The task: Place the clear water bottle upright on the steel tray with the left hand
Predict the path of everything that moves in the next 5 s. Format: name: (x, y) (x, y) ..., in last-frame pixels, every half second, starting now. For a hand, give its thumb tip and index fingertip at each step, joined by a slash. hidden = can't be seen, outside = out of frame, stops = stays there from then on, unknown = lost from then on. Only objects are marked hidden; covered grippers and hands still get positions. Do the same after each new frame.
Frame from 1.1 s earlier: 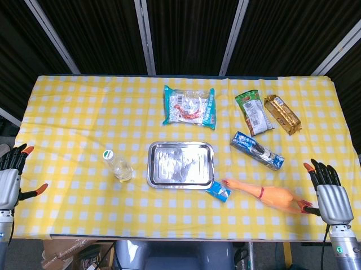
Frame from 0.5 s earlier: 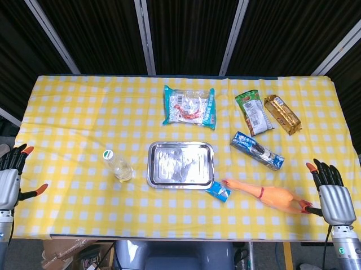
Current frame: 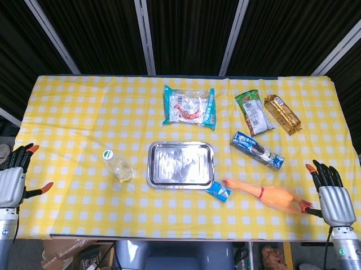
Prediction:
clear water bottle: (118, 167) (118, 167) (118, 167) (118, 167) (116, 166) (116, 163) (120, 161) (122, 159) (146, 164) (162, 165) (113, 156)
left robot hand: (53, 183)/(39, 146) (87, 183)/(78, 149) (114, 183)/(107, 151) (124, 179)/(121, 154) (123, 174)/(122, 156) (124, 172)/(124, 153) (131, 172)/(132, 151) (131, 168)/(131, 150) (153, 173)/(154, 156) (169, 174)/(168, 156) (122, 166)/(120, 149)

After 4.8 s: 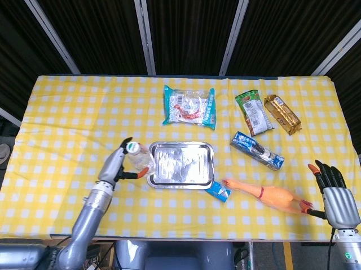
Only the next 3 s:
clear water bottle: (141, 159) (80, 154) (138, 158) (166, 158) (175, 160) stops
left robot hand: (148, 168)/(147, 151) (90, 162)/(89, 146) (145, 167)/(145, 150) (172, 164)/(170, 148) (181, 168)/(181, 151) (171, 176)/(165, 139) (134, 173)/(127, 135)

